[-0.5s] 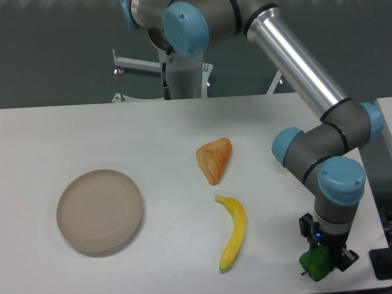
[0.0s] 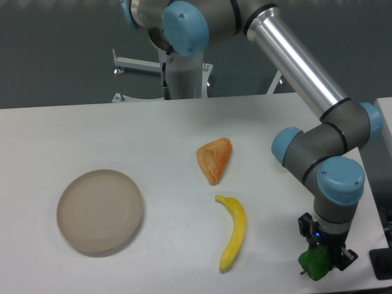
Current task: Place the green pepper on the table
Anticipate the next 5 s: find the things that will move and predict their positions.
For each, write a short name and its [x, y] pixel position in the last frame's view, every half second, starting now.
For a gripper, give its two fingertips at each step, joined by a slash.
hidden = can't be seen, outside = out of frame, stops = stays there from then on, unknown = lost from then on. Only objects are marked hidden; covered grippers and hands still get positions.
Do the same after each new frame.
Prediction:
green pepper: [315, 263] [301, 235] [286, 207] [274, 188] [264, 181] [260, 181] [256, 184] stops
gripper: [331, 265]/[313, 250] [319, 250]/[303, 234] [296, 212]/[280, 197] [286, 187]/[273, 172] [276, 183]/[264, 169] [271, 185]/[259, 172] [268, 188]/[255, 175] [267, 188]/[255, 175] [266, 188]/[255, 175] stops

